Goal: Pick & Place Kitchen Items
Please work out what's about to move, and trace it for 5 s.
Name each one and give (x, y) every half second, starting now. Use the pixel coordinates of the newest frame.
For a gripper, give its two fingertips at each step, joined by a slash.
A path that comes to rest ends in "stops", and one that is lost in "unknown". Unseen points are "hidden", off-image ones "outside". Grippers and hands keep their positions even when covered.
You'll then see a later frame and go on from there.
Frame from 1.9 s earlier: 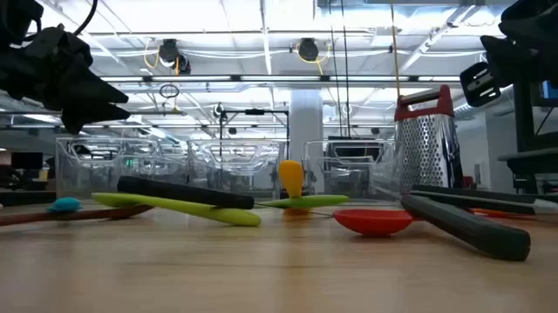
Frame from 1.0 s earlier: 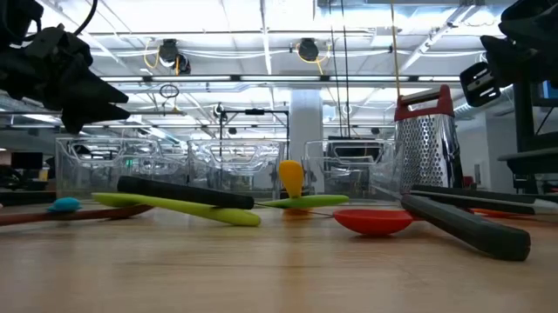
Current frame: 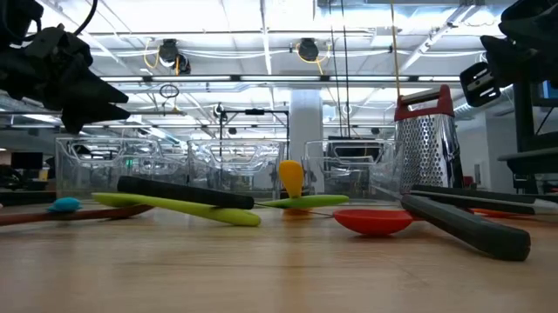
robot's left gripper: (131, 116)/(128, 101) (131, 116)/(128, 101) (134, 111)/(131, 113) (137, 99)/(136, 98) (145, 46)/(141, 40) (175, 39)/(166, 22) outside outside (62, 11)/outside outside/(3, 91) outside

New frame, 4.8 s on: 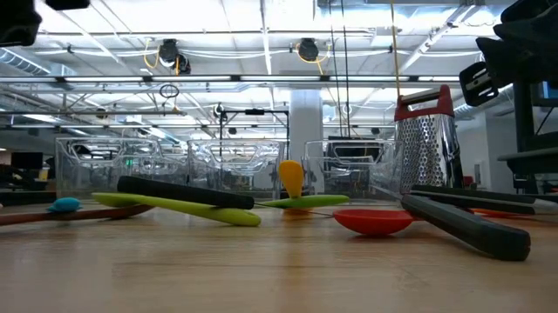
blue silicone spatula: (65, 205) (65, 205) (65, 205) (65, 205) (65, 205) (65, 205) (65, 205) (65, 205) (65, 205) (40, 207) (26, 206)

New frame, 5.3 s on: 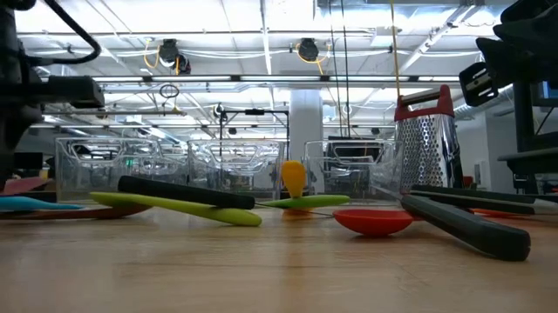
pink silicone spatula: (12, 187) (35, 97) (127, 25) (221, 4) (260, 0) hidden hidden hidden hidden (337, 1) (338, 2)
robot's left gripper: outside (32, 132)/(34, 131) (174, 43)/(174, 43) outside outside outside outside outside outside outside outside
robot's right gripper: (495, 46)/(481, 55) (495, 45)/(481, 54) (442, 55)/(438, 65) (435, 54)/(431, 64) (439, 19)/(433, 31) (408, 5)/(401, 20) outside/(362, 11) outside/(329, 17) outside/(319, 10) outside outside

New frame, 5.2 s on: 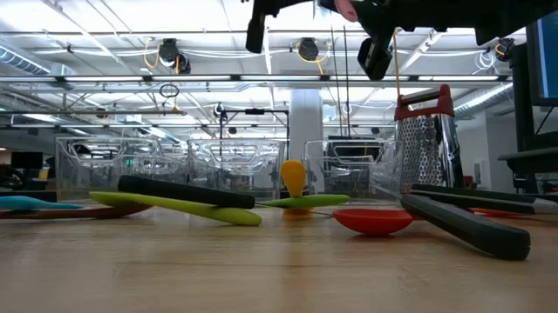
pink silicone spatula: (339, 3) (336, 19) (337, 44) (339, 70) (341, 112) (341, 143) (347, 154) (353, 165) (358, 178) (361, 192) (364, 201)
robot's left gripper: outside (309, 51)/outside (243, 95)/(267, 68) (210, 98)/(230, 75) (185, 95)/(200, 69) stops
robot's right gripper: outside/(325, 2) (323, 28)/(323, 32) (334, 62)/(335, 64) (333, 89)/(334, 90) (338, 135)/(339, 136) (341, 159)/(342, 159) (354, 168)/(356, 168) (357, 177)/(359, 178) (355, 177)/(359, 178) (346, 172)/(353, 174) (322, 153)/(331, 160)

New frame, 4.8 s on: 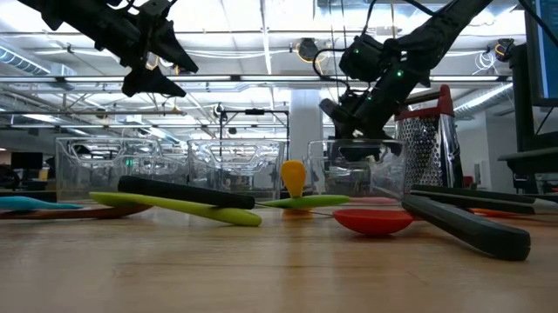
robot's left gripper: (187, 94)/(198, 71) (185, 96)/(194, 72) (185, 92)/(192, 66) (183, 87)/(190, 59) (179, 70)/(185, 29) (193, 35)/outside (158, 96)/(187, 43) (4, 145)/(79, 130) outside/(68, 165) outside/(71, 189) outside/(67, 215)
robot's right gripper: (330, 159)/(341, 165) (315, 141)/(322, 147) (349, 86)/(350, 92) (403, 72)/(402, 74) (432, 59)/(432, 60) (444, 45)/(443, 46) (462, 31)/(461, 31) (461, 40)/(461, 41) stops

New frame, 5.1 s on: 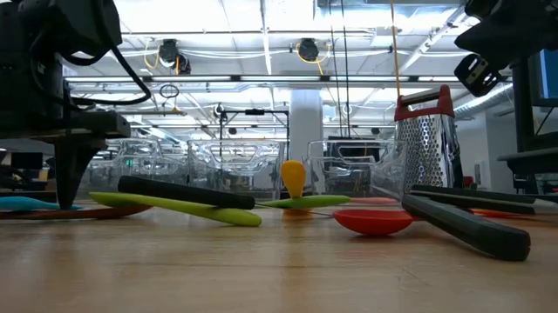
blue silicone spatula: (31, 204) (22, 205) (13, 205) (28, 194) (67, 148) (132, 82) (216, 12) (242, 3) hidden hidden (331, 2)
lime green spatula: (176, 208) (165, 209) (148, 209) (159, 208) (165, 207) stops
brown wooden spoon: (71, 214) (61, 215) (50, 215) (60, 213) (66, 212) stops
robot's left gripper: outside/(65, 217) outside/(42, 220) (26, 219)/(32, 218) (65, 197)/(67, 196) (73, 168)/(75, 167) (177, 84)/(178, 83) (230, 21)/(230, 19) outside outside outside outside
robot's right gripper: (459, 40)/(459, 41) (459, 41)/(459, 41) (459, 41)/(459, 41) (459, 41)/(459, 41) (459, 39)/(459, 39) (441, 6)/(441, 6) outside outside outside/(357, 8) outside/(343, 18) outside/(329, 28)

